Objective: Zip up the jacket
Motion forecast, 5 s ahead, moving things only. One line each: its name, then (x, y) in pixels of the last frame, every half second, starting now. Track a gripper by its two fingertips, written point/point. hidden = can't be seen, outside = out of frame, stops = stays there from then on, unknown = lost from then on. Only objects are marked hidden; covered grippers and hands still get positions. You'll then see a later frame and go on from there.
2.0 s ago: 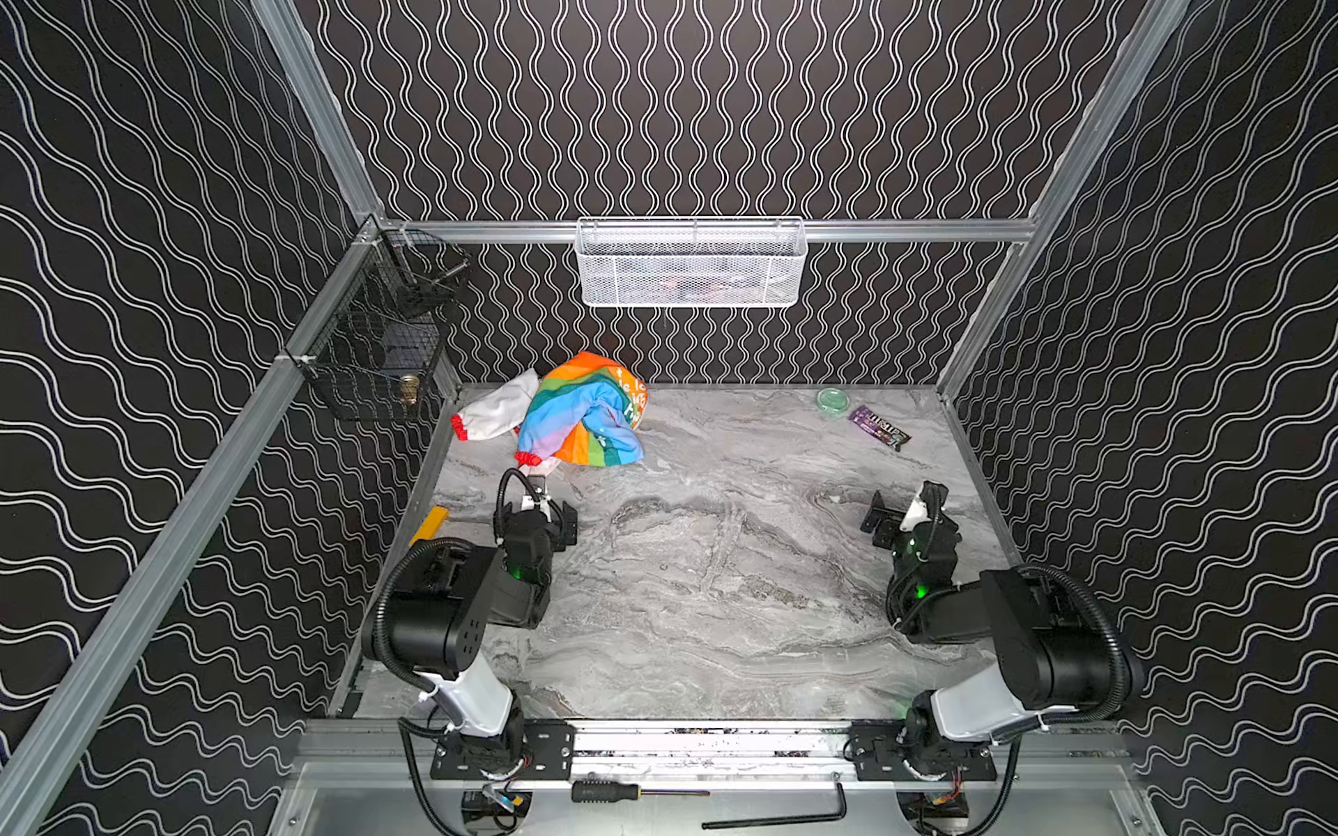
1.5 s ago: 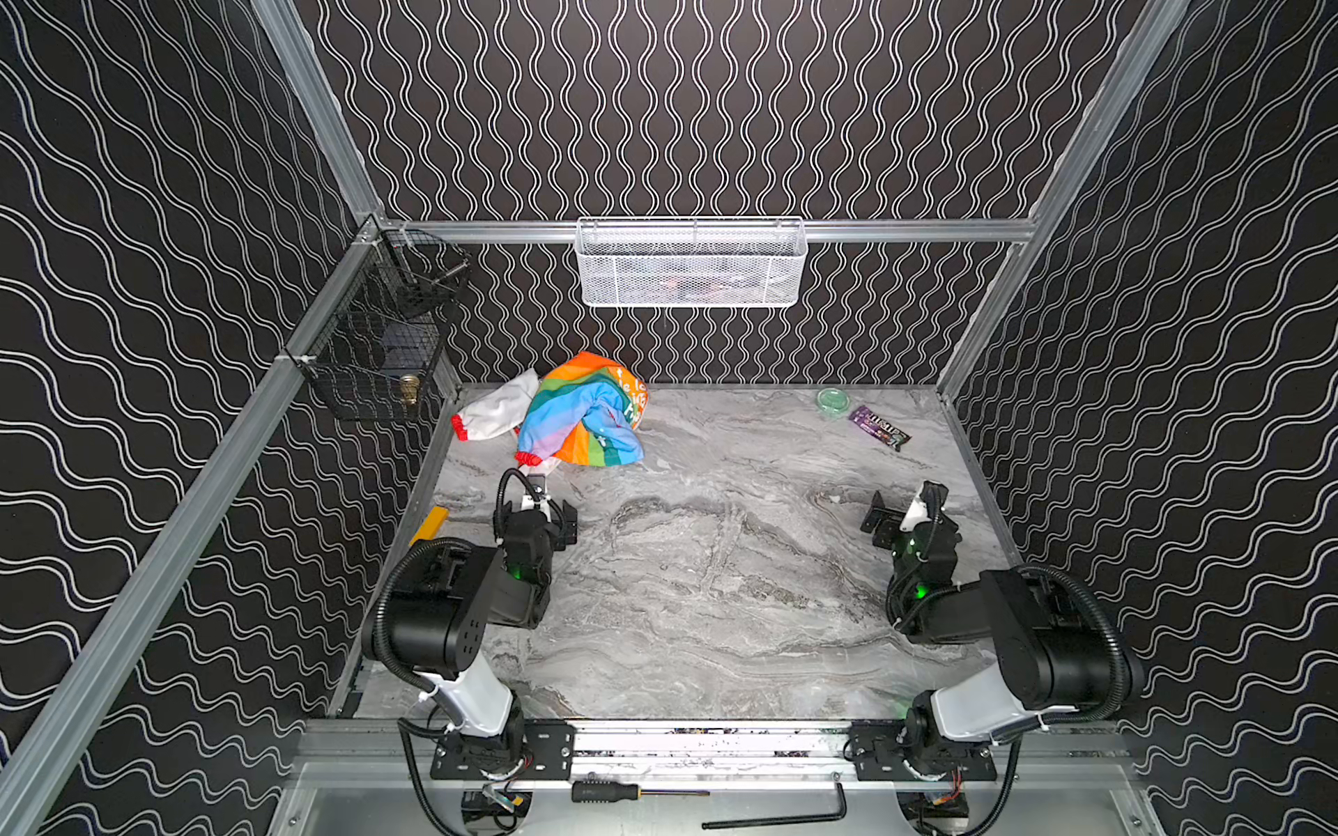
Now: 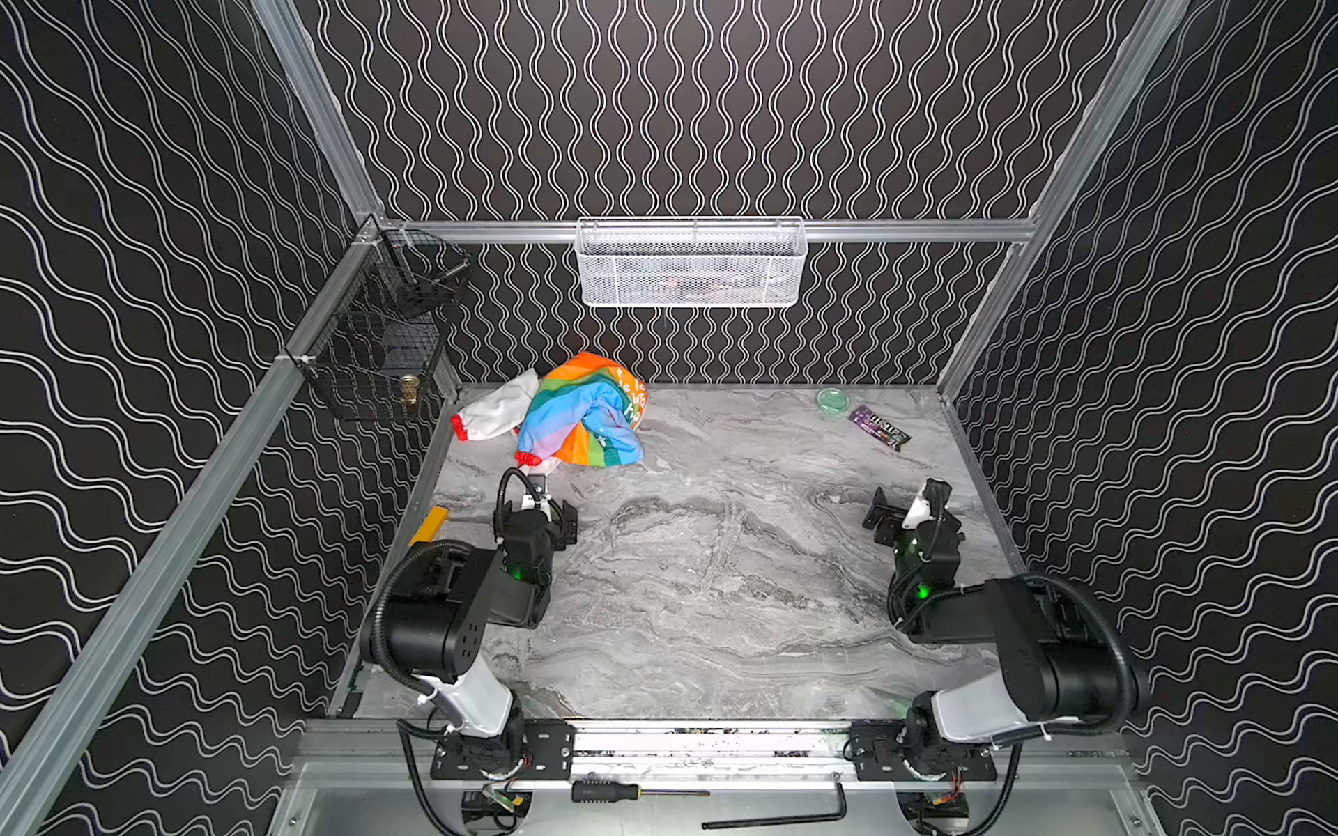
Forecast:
rainbow and white hooded jacket: (569, 412) (569, 412) (569, 412) (569, 412) (569, 412) (569, 412) (569, 414) (581, 423) (595, 438) (625, 464) (661, 493)
robot's left gripper: (513, 504)/(563, 502) (503, 449)/(558, 445) (498, 402)/(555, 389) (525, 427)/(568, 413) (523, 445)/(557, 427) (523, 451)/(550, 433) (545, 444)/(545, 444) (592, 444)/(592, 444) (642, 445)/(642, 445) (705, 464)/(705, 464) (778, 503)/(779, 504)
robot's right gripper: (881, 493)/(934, 504) (919, 457)/(973, 480) (919, 441)/(969, 464) (886, 451)/(931, 474) (886, 474)/(931, 499) (858, 489)/(892, 508) (852, 492)/(876, 506) (845, 494)/(870, 511) (835, 496)/(859, 513) (813, 492)/(838, 507) (803, 484)/(827, 500)

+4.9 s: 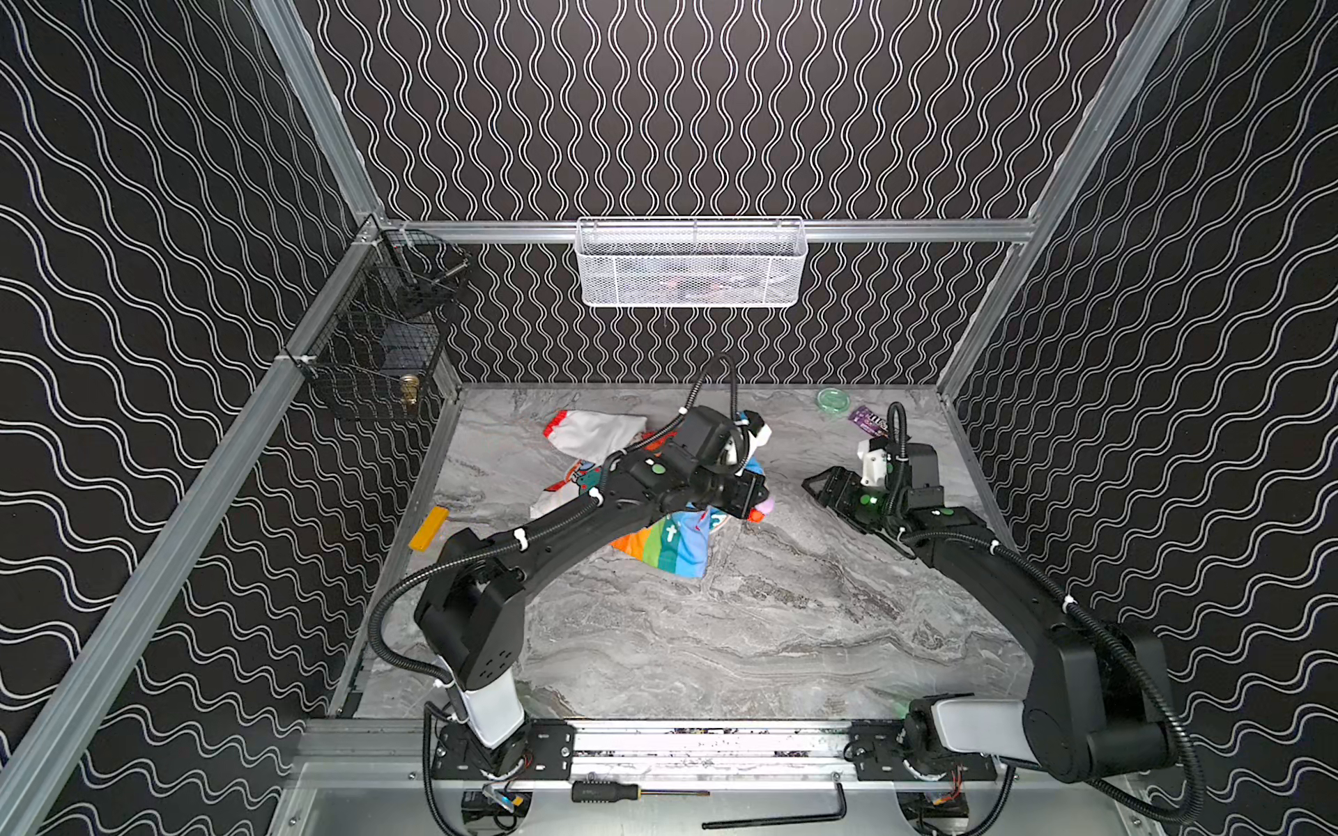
rainbow and white hooded jacket: (656, 491) (677, 502) (680, 503) (680, 504) (674, 504) (665, 504) (665, 500) (659, 502) (657, 495) (671, 481) (748, 448)
robot's left gripper: (766, 494)/(766, 494) (766, 514)/(789, 526) (707, 500)/(738, 507) (721, 521)/(755, 518) (730, 510)/(761, 502) (717, 474)/(718, 473) (666, 452)/(666, 452) (632, 454)/(632, 454) (626, 454)/(626, 454) (619, 424)/(619, 424) (665, 407)/(666, 407)
robot's right gripper: (804, 485)/(828, 500) (798, 481)/(822, 496) (778, 498)/(802, 512) (772, 529)/(777, 532) (745, 524)/(748, 525) (720, 505)/(736, 510) (748, 466)/(768, 478) (730, 462)/(750, 479) (722, 456)/(727, 461) (747, 415)/(748, 415) (818, 357)/(818, 358)

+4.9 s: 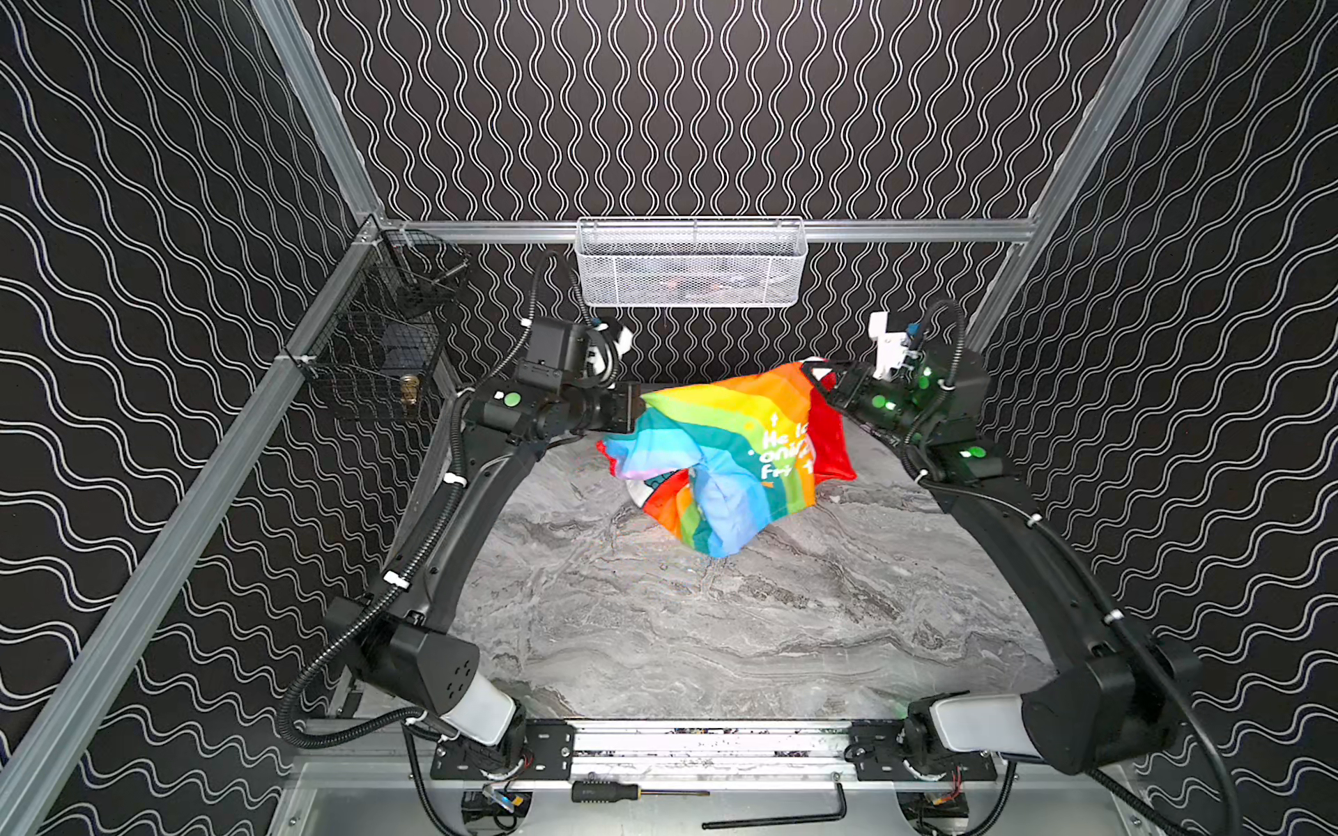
rainbow and white hooded jacket: (734, 449) (803, 443) (757, 497) (730, 509) (703, 521) (682, 531) (682, 531) (688, 524) (698, 513) (709, 502) (718, 490)
robot's left gripper: (644, 406)/(644, 406) (702, 402)/(703, 402) (664, 451)/(664, 451) (581, 492)/(581, 492) (539, 506)/(567, 492) (603, 496)/(636, 488) (669, 561)/(705, 560) (680, 551)/(682, 551) (666, 526)/(666, 526) (635, 515)/(635, 515) (625, 522)/(625, 522)
robot's right gripper: (805, 366)/(805, 367) (866, 341)/(867, 341) (784, 411)/(784, 411) (686, 448)/(689, 449) (670, 436)/(691, 443) (769, 441)/(797, 452) (782, 514)/(809, 530) (773, 516)/(780, 521) (778, 483)/(778, 483) (797, 424)/(797, 424) (823, 375)/(823, 375)

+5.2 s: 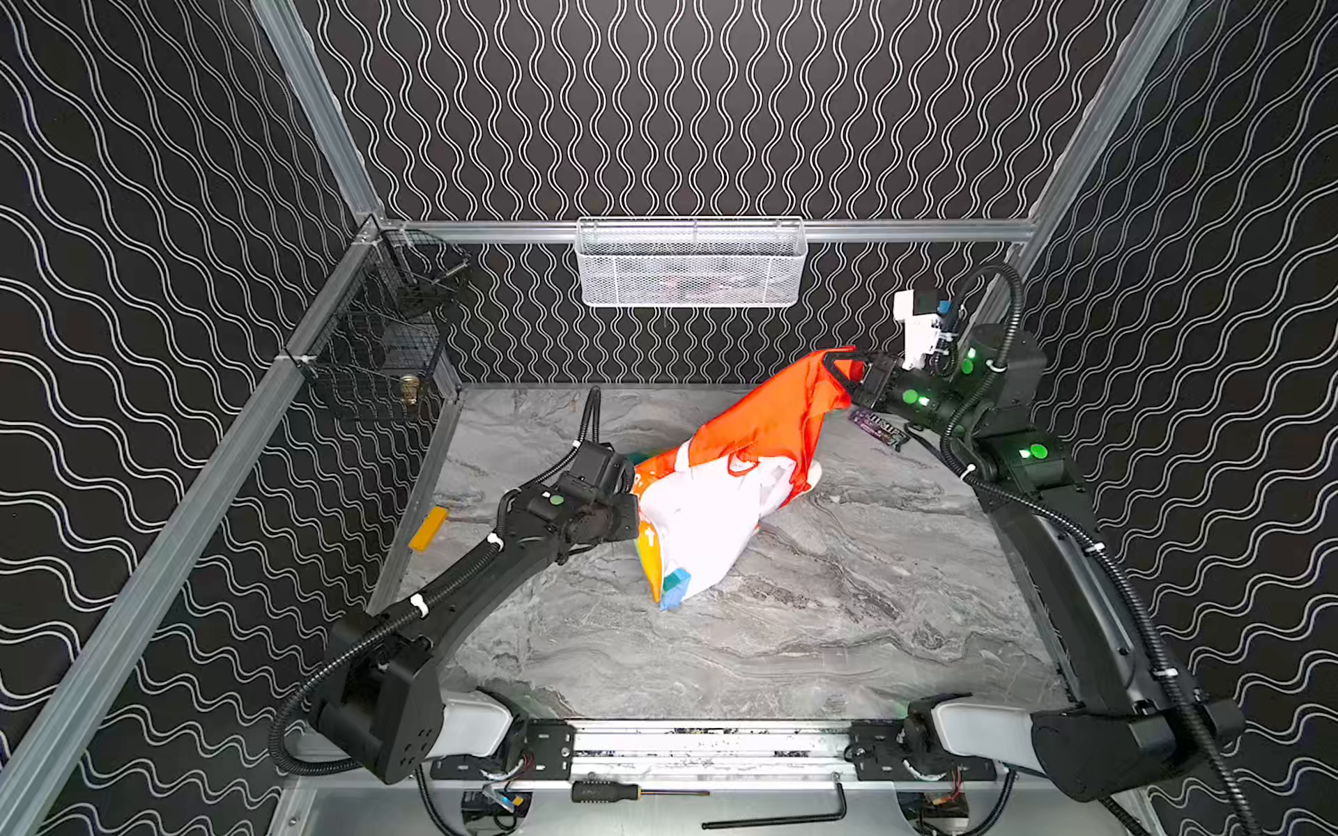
rainbow and white hooded jacket: (721, 485) (723, 500) (725, 510) (725, 513) (724, 514) (723, 514) (721, 514) (721, 512) (729, 511) (738, 511) (744, 510)
robot's left gripper: (626, 520)/(626, 520) (619, 516)/(629, 515) (606, 514)/(638, 511) (674, 527)/(706, 528) (728, 541)/(756, 541) (746, 546)/(774, 544) (768, 537)/(768, 537) (767, 513)/(767, 513) (744, 484)/(744, 484) (696, 463)/(696, 463) (686, 486)/(709, 484)
robot's right gripper: (828, 357)/(828, 357) (812, 336)/(812, 336) (723, 389)/(723, 389) (692, 391)/(711, 399) (775, 409)/(800, 419) (821, 515)/(847, 532) (814, 526)/(822, 533) (821, 490)/(822, 491) (833, 446)/(833, 446) (818, 443)/(819, 443) (806, 445)/(825, 457)

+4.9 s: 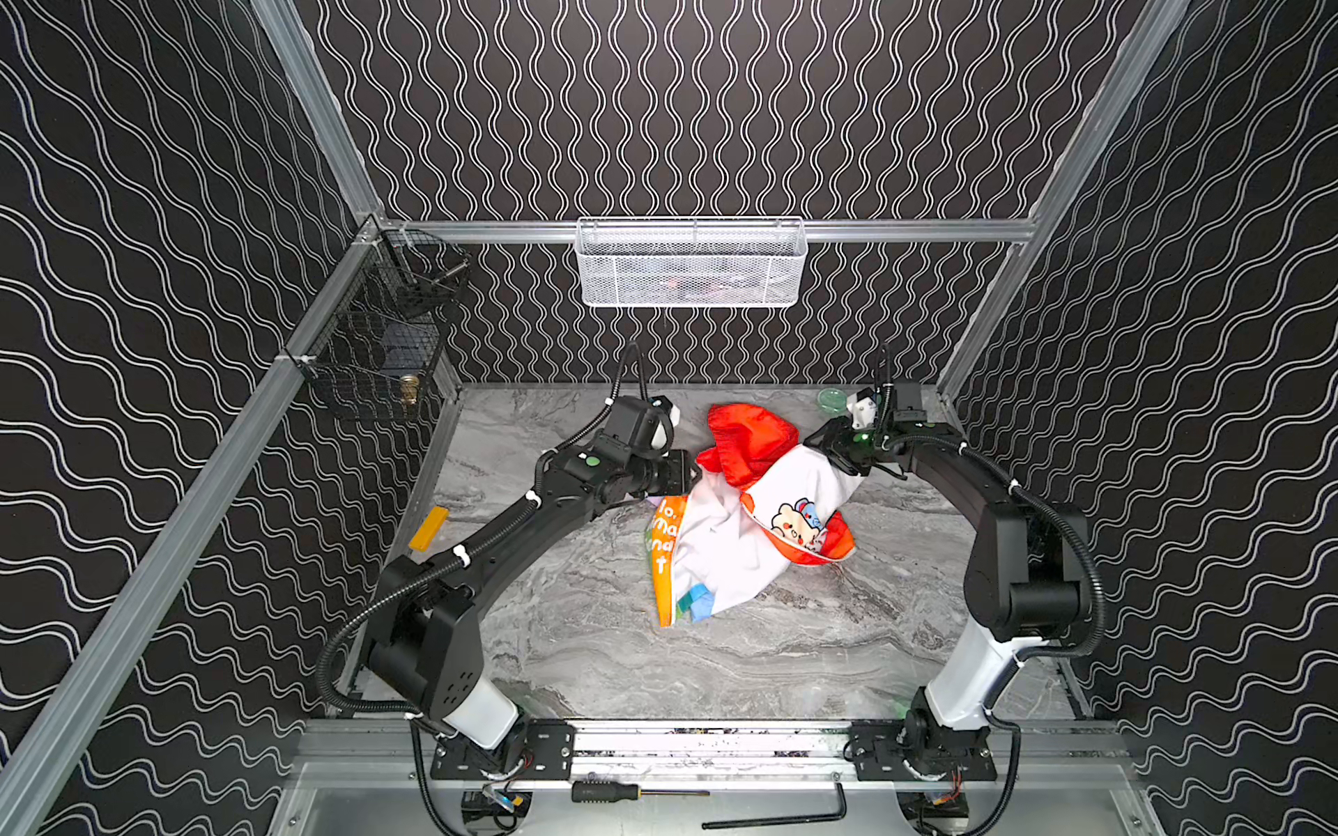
rainbow and white hooded jacket: (744, 510) (744, 512) (744, 512) (743, 511) (732, 507) (711, 505) (692, 503) stops
robot's left gripper: (684, 475)/(701, 473) (729, 519)/(754, 514) (750, 507)/(762, 504) (755, 501)/(756, 501) (735, 461)/(736, 460) (713, 429)/(714, 429) (704, 428)/(705, 427) stops
robot's right gripper: (805, 443)/(820, 454) (840, 478)/(862, 493) (848, 531)/(865, 545) (842, 543)/(843, 545) (839, 515)/(839, 515) (793, 524)/(794, 524) (745, 561)/(751, 563) (750, 556)/(769, 560) (749, 552)/(767, 553) (757, 554)/(757, 554) (757, 576)/(757, 576)

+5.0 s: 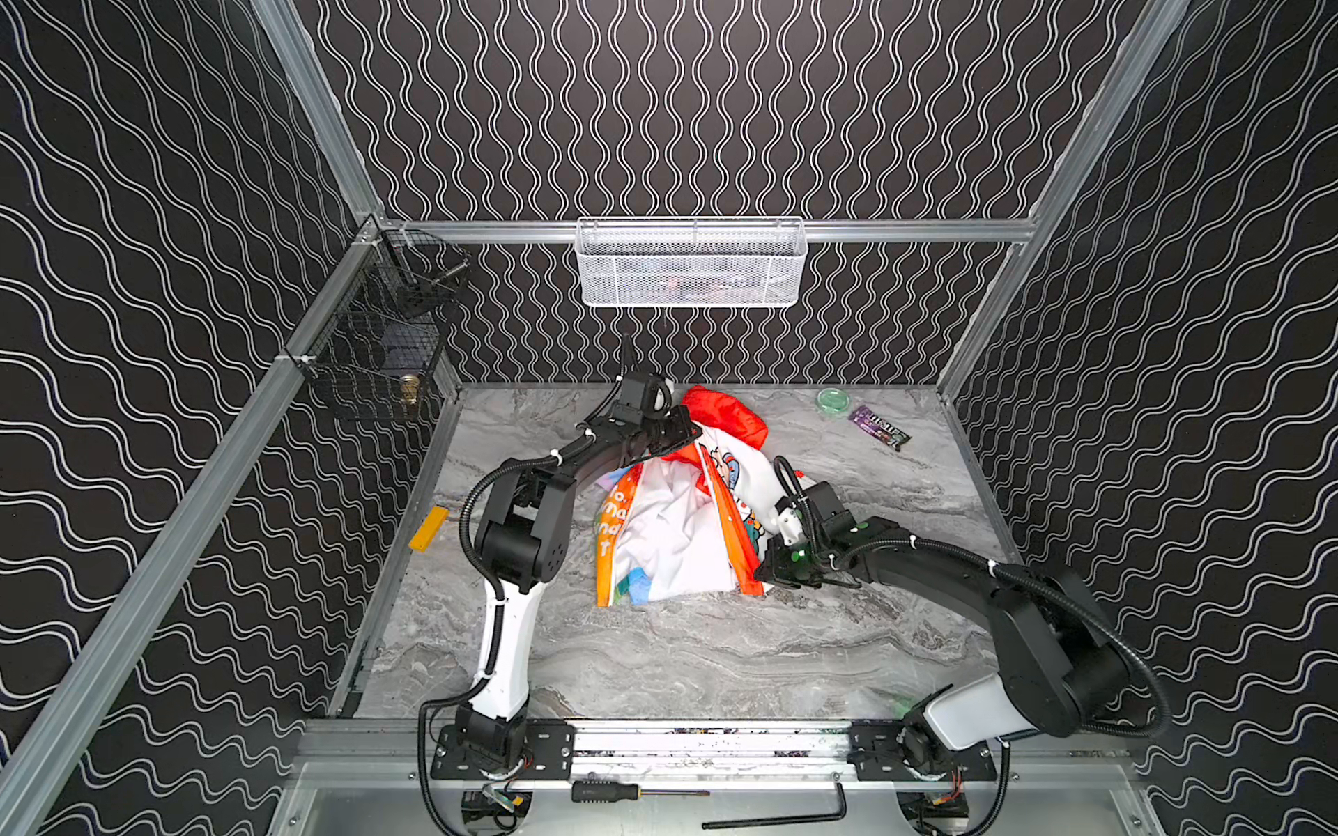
robot's left gripper: (697, 429)/(699, 428) (642, 442)/(667, 432) (601, 495)/(629, 487) (593, 553)/(621, 544) (602, 569)/(621, 563) (609, 564)/(613, 563) (595, 571)/(619, 565) (595, 579)/(610, 575) (605, 559)/(605, 559) (636, 536)/(636, 536) (697, 553)/(697, 553)
robot's right gripper: (757, 576)/(757, 576) (772, 578)/(774, 580) (769, 516)/(790, 523) (694, 482)/(707, 485) (646, 477)/(660, 483) (635, 473)/(647, 480) (628, 463)/(629, 463) (623, 459)/(623, 459) (619, 445)/(620, 445) (655, 436)/(655, 437) (702, 452)/(702, 452)

